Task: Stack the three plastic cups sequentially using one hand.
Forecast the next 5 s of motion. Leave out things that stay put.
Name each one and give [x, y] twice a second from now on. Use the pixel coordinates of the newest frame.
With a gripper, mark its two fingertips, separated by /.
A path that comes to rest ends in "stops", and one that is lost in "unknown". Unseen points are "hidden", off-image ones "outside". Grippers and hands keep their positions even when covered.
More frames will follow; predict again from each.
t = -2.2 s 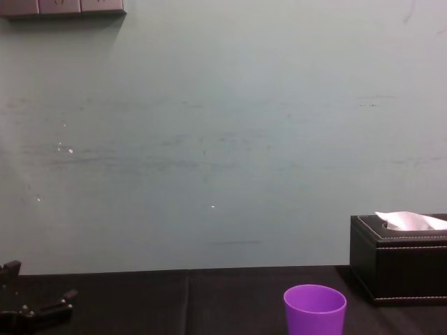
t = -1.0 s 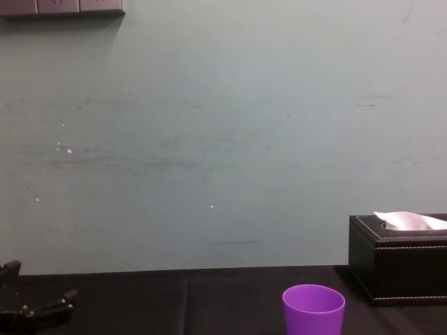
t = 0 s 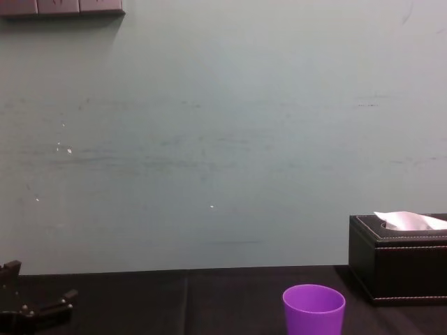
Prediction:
yellow-green plastic cup: hidden [440, 334] [415, 292] [390, 250] [357, 241] [330, 249] [318, 259] [316, 266] [316, 274] [315, 280] [315, 292]
right gripper: outside outside outside [366, 237]/[398, 211] [338, 236]/[369, 211] [311, 245]/[342, 220] [299, 255]/[328, 229] [297, 263]/[326, 236] [297, 271]/[325, 244] [295, 278]/[323, 250] [294, 279]/[325, 249]

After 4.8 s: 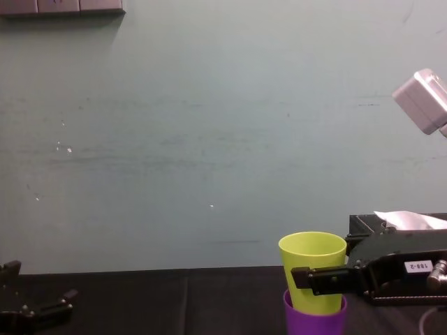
yellow-green plastic cup: [315, 280] [314, 310] [314, 316] stops
right gripper: [295, 278]/[323, 250] [294, 281]/[327, 247] [307, 281]/[340, 244] [353, 296]/[380, 254] [410, 320]/[435, 291] outside outside outside outside outside outside

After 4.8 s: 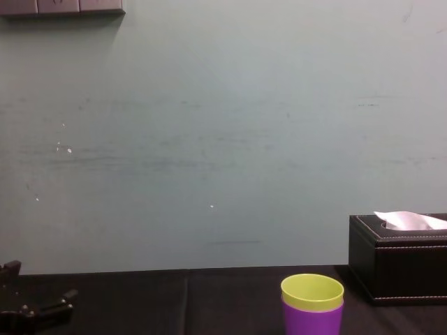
blue plastic cup: hidden hidden [349, 334] [350, 297] [347, 268] [342, 244] [327, 243] [320, 249] [319, 253] [318, 258] [317, 265]
right gripper: outside outside [337, 334]/[363, 334] [339, 303]/[365, 271] [335, 273]/[360, 239] [329, 246]/[353, 218] [314, 243]/[337, 219] [307, 249]/[329, 225] [306, 255]/[328, 230] [305, 260]/[327, 235] [305, 264]/[327, 238]

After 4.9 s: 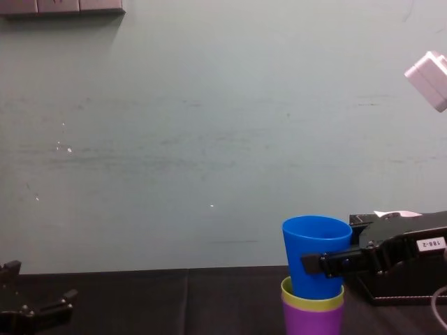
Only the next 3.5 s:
blue plastic cup: [317, 262] [316, 279] [314, 297] [314, 308] stops
right gripper: [305, 264]/[326, 239] [306, 264]/[330, 236] [307, 263]/[333, 234] [325, 266]/[352, 234] [369, 273]/[395, 237] [413, 279]/[438, 240] [425, 286]/[446, 245] [429, 292]/[446, 251]

